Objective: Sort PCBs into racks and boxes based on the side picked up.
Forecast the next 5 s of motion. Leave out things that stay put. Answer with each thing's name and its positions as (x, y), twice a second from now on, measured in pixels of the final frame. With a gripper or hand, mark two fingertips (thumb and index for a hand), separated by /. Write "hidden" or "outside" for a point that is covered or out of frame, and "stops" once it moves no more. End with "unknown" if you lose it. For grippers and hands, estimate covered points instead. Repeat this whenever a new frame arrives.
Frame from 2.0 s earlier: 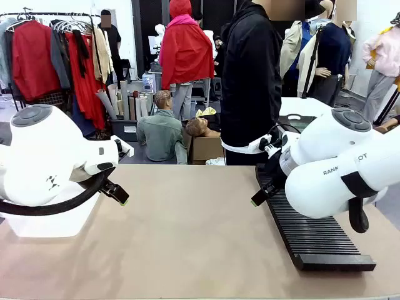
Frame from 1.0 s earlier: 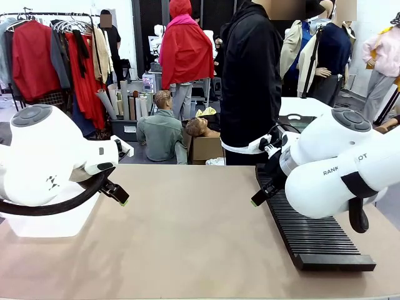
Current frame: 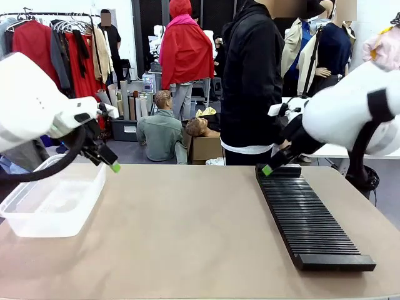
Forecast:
large green PCB: hidden hidden (310, 123) (283, 124) (253, 130) (225, 137) (197, 145) (186, 146) (187, 144) (190, 143) (196, 144)
small green PCB: hidden hidden (301, 115) (290, 118) (272, 126) (250, 135) (229, 144) (220, 150) (218, 153) (215, 155) (213, 156)
black tray: (304, 128) (304, 128) (302, 119) (286, 120) (263, 127) (239, 136) (215, 145) (204, 150) (202, 153) (200, 154) (198, 155)
hand on the left: outside outside (311, 124)/(307, 130) (275, 124)/(271, 130) (246, 128)/(236, 134) (227, 134)/(207, 139) (208, 141)/(179, 145) (195, 142)/(170, 145) (187, 139)/(174, 142) (187, 138)/(178, 140) (192, 137)/(184, 139)
hand on the right: outside outside (289, 104)/(286, 108) (294, 107)/(288, 111) (287, 115)/(282, 120) (272, 125)/(269, 131) (258, 135)/(256, 143) (251, 142)/(249, 150) (249, 146)/(246, 153) (247, 148)/(243, 155) (244, 148)/(241, 155)
robot's left gripper: (119, 172)/(101, 165) (106, 152)/(92, 153) (65, 133)/(54, 140) (41, 124)/(30, 134) (37, 124)/(30, 135) (38, 123)/(32, 134) stops
robot's right gripper: (283, 162)/(266, 171) (299, 148)/(285, 151) (327, 140)/(315, 137) (359, 138)/(349, 129) (370, 131)/(362, 120) (374, 127)/(366, 116) (375, 127)/(367, 116) (375, 127)/(367, 116) (375, 127)/(367, 116) (375, 127)/(367, 116) (367, 126)/(360, 115)

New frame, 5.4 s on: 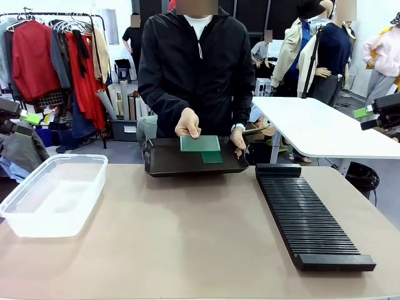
large green PCB: (200, 144) (199, 148) (198, 146) (197, 146) (196, 150) (198, 151) (201, 153) (203, 153) (207, 154) (210, 154) (213, 154)
hand on the left: (196, 137)/(189, 138) (195, 141)/(188, 141) (194, 139)/(186, 140) (194, 139)/(186, 141) (193, 143)/(185, 143) (194, 145)/(187, 145) (197, 146)/(189, 146) (199, 147)/(191, 147) (204, 147)/(195, 147) (206, 147)/(198, 147) (208, 147)/(200, 147)
robot's right gripper: (361, 127)/(354, 115) (361, 128)/(355, 116) (360, 128)/(354, 116) (339, 139)/(336, 125) (314, 148)/(312, 132) (291, 156)/(291, 139) (271, 153)/(272, 135) (256, 157)/(255, 140) (241, 157)/(241, 140) (233, 159)/(232, 144) (225, 158)/(227, 143)

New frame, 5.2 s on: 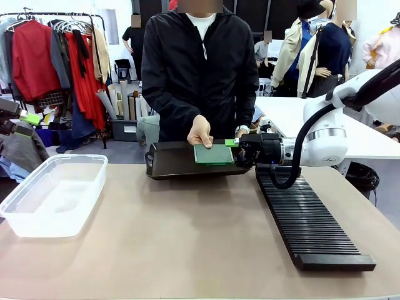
hand on the left: (209, 147)/(201, 147) (209, 148)/(201, 148) (209, 149)/(201, 149) (209, 150)/(201, 149) (210, 149)/(201, 148) (210, 148)/(202, 148) (211, 148)/(202, 148) (211, 149)/(202, 148) (194, 148)/(187, 149) (166, 148)/(162, 151) (146, 152)/(141, 156)
robot's right gripper: (225, 158)/(227, 143) (225, 159)/(227, 143) (224, 158)/(227, 143) (220, 159)/(224, 144) (220, 155)/(222, 147) (221, 153)/(222, 152) stops

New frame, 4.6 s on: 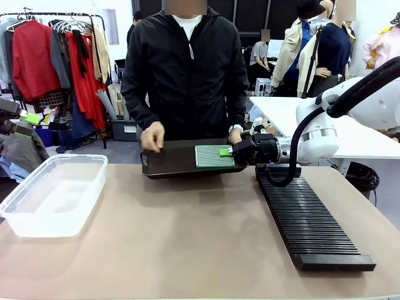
large green PCB: (215, 156) (215, 156) (218, 156) (237, 156) (261, 158) (284, 160) (292, 171) (299, 181) (301, 189) (301, 194) (300, 195)
small green PCB: hidden hidden hidden (210, 156) (212, 155) (215, 156) (216, 155) stops
black tray: (194, 158) (195, 158) (195, 157) (195, 156) (196, 155) (199, 154) (200, 154) (200, 154) stops
hand on the left: (160, 148)/(157, 151) (145, 152)/(141, 156) (143, 151)/(141, 157) (143, 150)/(142, 157) (145, 149)/(144, 157) (148, 147)/(148, 156) stops
hand on the right: (239, 148)/(237, 155) (241, 148)/(238, 155) (241, 147)/(239, 154) (242, 146)/(239, 154) (245, 147)/(241, 154) (248, 149)/(243, 156) (248, 148)/(243, 155) (248, 148)/(244, 155) (249, 148)/(245, 155) stops
robot's right gripper: (221, 153)/(221, 153) (221, 153)/(221, 153) (221, 153)/(222, 153) (243, 154)/(243, 153) (268, 155)/(268, 155) (292, 157)/(292, 157) (301, 169)/(302, 169) (306, 178)/(306, 178) (307, 186)/(307, 186) (308, 192)/(308, 193) (307, 193)/(307, 194)

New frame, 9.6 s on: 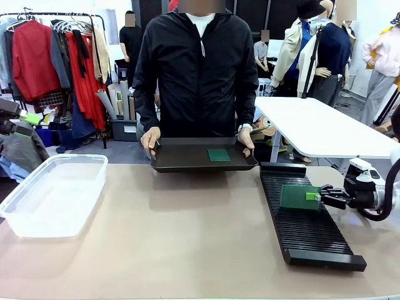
small green PCB: (219, 154) (219, 154) (219, 154) (219, 153) (219, 152) (218, 152) (218, 151) (217, 151) (217, 151) (216, 150) (209, 138)
hand on the right: (252, 148)/(247, 155) (252, 148)/(247, 155) (236, 146)/(242, 153) (219, 145)/(236, 151) (207, 143)/(231, 150) (209, 143)/(229, 148) (212, 143)/(226, 146) (214, 143)/(225, 146) (214, 143)/(224, 146) (213, 142)/(223, 145) (207, 131)/(217, 135)
robot's right gripper: (307, 196)/(308, 196) (309, 197)/(311, 200) (309, 194)/(316, 203) (312, 189)/(322, 201) (314, 180)/(323, 190) (315, 170)/(324, 179) (315, 171)/(324, 180) (315, 171)/(324, 180) (315, 171)/(324, 180) (320, 149)/(330, 151) (327, 139)/(337, 131)

